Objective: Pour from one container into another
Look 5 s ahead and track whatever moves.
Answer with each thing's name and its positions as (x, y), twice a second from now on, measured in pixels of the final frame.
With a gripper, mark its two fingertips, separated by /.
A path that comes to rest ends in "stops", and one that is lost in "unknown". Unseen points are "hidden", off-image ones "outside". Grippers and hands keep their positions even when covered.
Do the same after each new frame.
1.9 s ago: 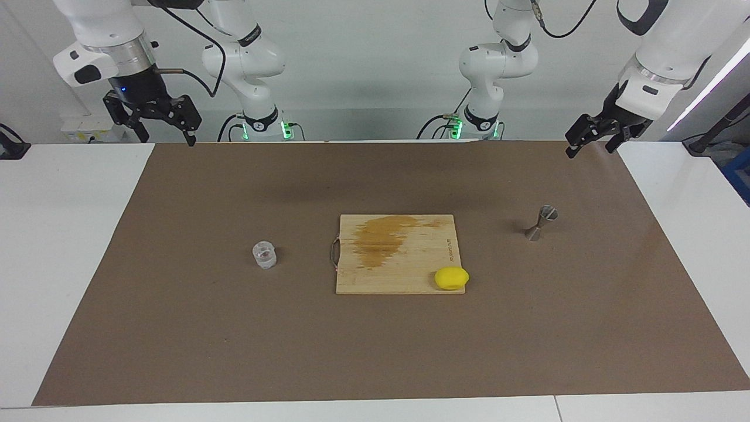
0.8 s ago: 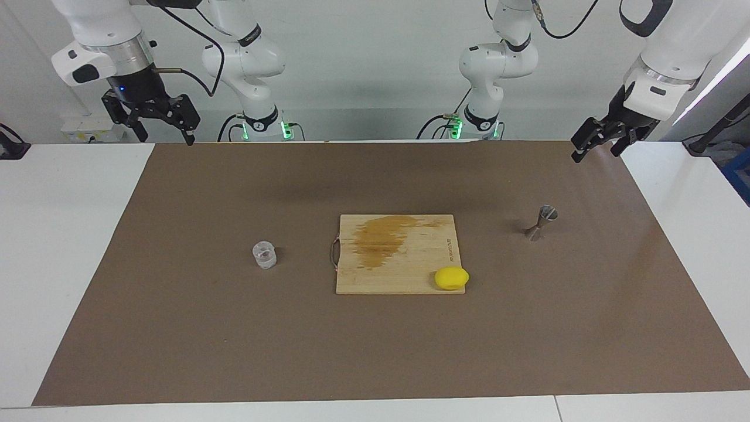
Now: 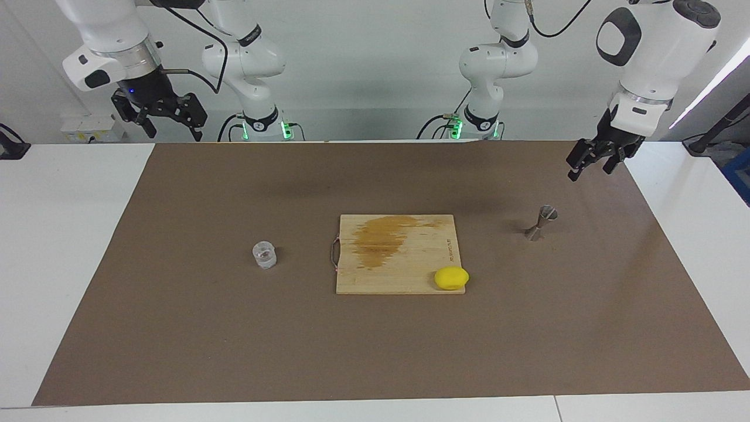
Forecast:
robot's left gripper: (575, 178)/(607, 171) (569, 174)/(601, 168) (559, 173)/(593, 168) (549, 167)/(574, 166) (555, 174)/(574, 184) (568, 171)/(585, 198) (570, 175)/(584, 208) (563, 183)/(579, 213) (555, 188)/(570, 215) (548, 192)/(566, 218) (541, 195)/(560, 220)
robot's right gripper: (154, 134)/(197, 137) (173, 158)/(205, 163) (202, 179)/(215, 191) (192, 191)/(191, 208) (210, 204)/(205, 225) (230, 219)/(220, 249) (247, 225)/(239, 256) (255, 239)/(247, 270) (260, 243)/(253, 274) (267, 245)/(260, 276) (268, 248)/(262, 275)

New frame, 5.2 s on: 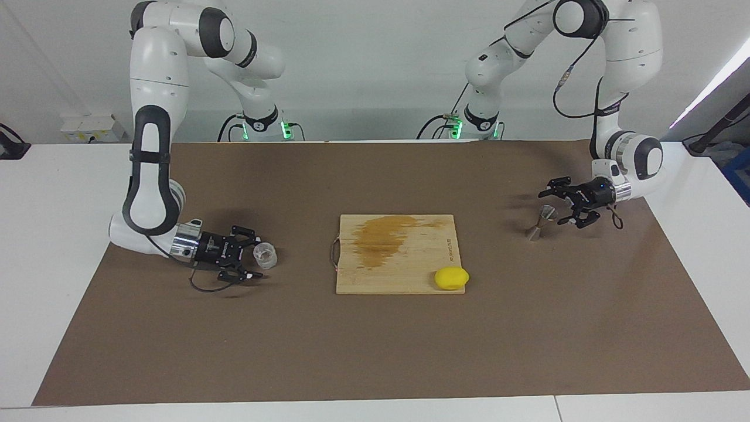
small clear cup: (265, 254) (265, 254) (265, 254) (265, 254) (265, 255) (267, 256) (270, 254) (274, 234) (285, 221) (299, 213) (312, 212)
metal jigger: (540, 223) (540, 223) (540, 222) (539, 221) (537, 220) (529, 219) (507, 223) (470, 224) (433, 226) (401, 228) (389, 230)
robot's left gripper: (541, 197)/(560, 222) (536, 199)/(554, 224) (535, 201)/(551, 223) (536, 205)/(546, 220) (536, 205)/(545, 219) (532, 204)/(541, 218) (506, 207)/(514, 223) (470, 207)/(476, 223) (435, 209)/(442, 226) (391, 211)/(399, 227) (383, 215)/(391, 230)
robot's right gripper: (269, 248)/(263, 275) (271, 248)/(265, 274) (271, 247)/(265, 274) (271, 247)/(266, 273) (271, 246)/(266, 273) (273, 252)/(270, 268) (277, 249)/(274, 266) (281, 231)/(280, 247) (284, 210)/(284, 227) (303, 210)/(304, 226) (315, 209)/(317, 224)

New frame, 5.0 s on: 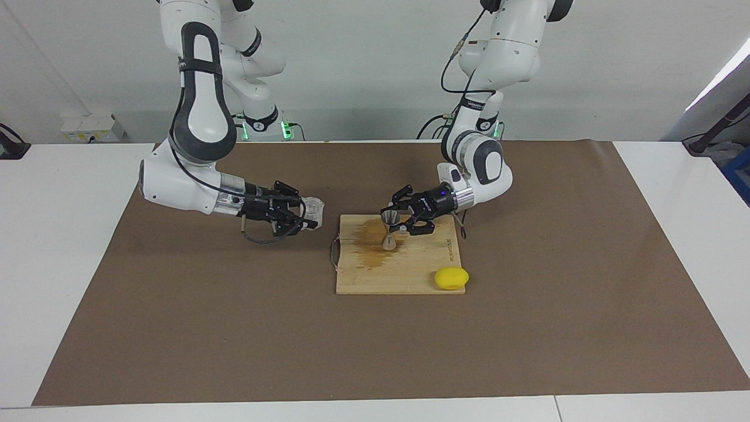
small clear cup: (312, 212) (320, 211) (333, 207) (343, 203) (347, 205) (353, 206) (361, 209) (367, 212) stops
robot's left gripper: (383, 215)/(391, 230) (375, 220)/(384, 234) (374, 219)/(384, 235) (375, 217)/(389, 239) (381, 218)/(399, 244) (400, 218)/(417, 244) (426, 211)/(442, 236) (464, 202)/(479, 226) (507, 190)/(520, 213) (549, 173)/(558, 198) (592, 154)/(600, 181)
robot's right gripper: (314, 209)/(316, 224) (323, 207)/(325, 223) (334, 205)/(337, 221) (342, 202)/(347, 217) (349, 202)/(354, 217) (351, 205)/(356, 220) (357, 208)/(361, 224) (362, 210)/(366, 226) stops

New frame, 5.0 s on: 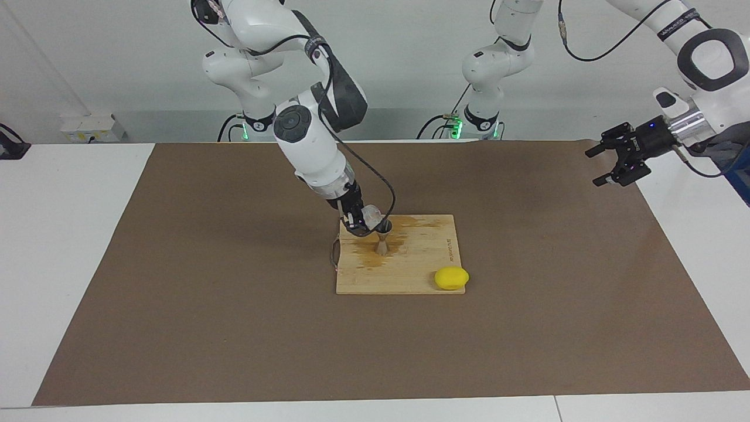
robot's left gripper: (589, 156)/(597, 182) (600, 131)/(614, 161) (586, 120)/(608, 149) (568, 121)/(604, 144) (567, 129)/(607, 141) (579, 138)/(620, 142) (591, 141)/(629, 137) (594, 143)/(631, 138) (592, 156)/(632, 151) stops

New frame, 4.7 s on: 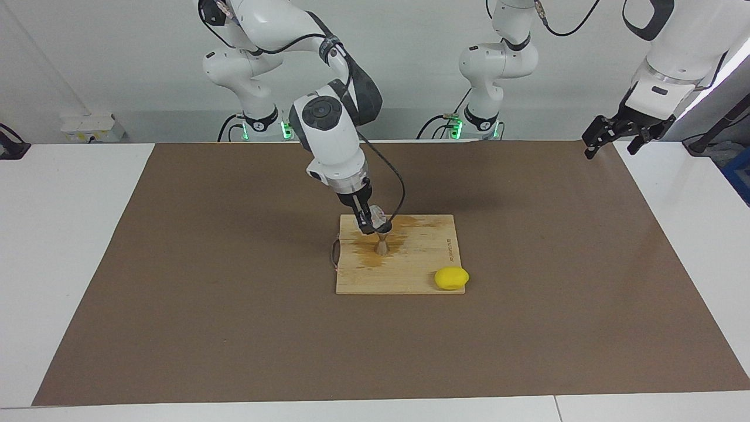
small clear cup: (376, 217) (364, 216) (337, 223) (297, 229) (263, 232) (256, 242) (258, 249) (263, 252) stops
robot's right gripper: (366, 217)/(370, 232) (360, 215)/(362, 232) (336, 221)/(336, 239) (303, 228)/(300, 245) (271, 228)/(267, 245) (257, 240)/(253, 255) (268, 245)/(264, 260) (272, 249)/(268, 264) (274, 249)/(270, 264) (278, 240)/(273, 267) (267, 226)/(266, 252)

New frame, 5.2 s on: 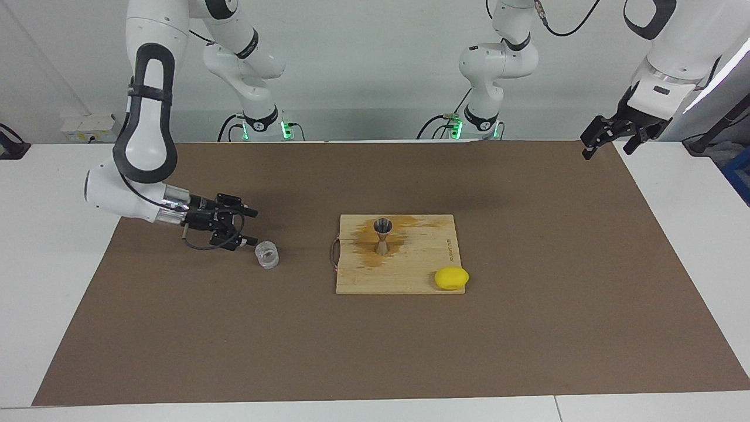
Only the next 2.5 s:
robot's right gripper: (257, 216)/(257, 241) (221, 196)/(230, 217) (212, 195)/(236, 208) (190, 191)/(227, 197) (153, 145)/(195, 150) (158, 144)/(200, 148)

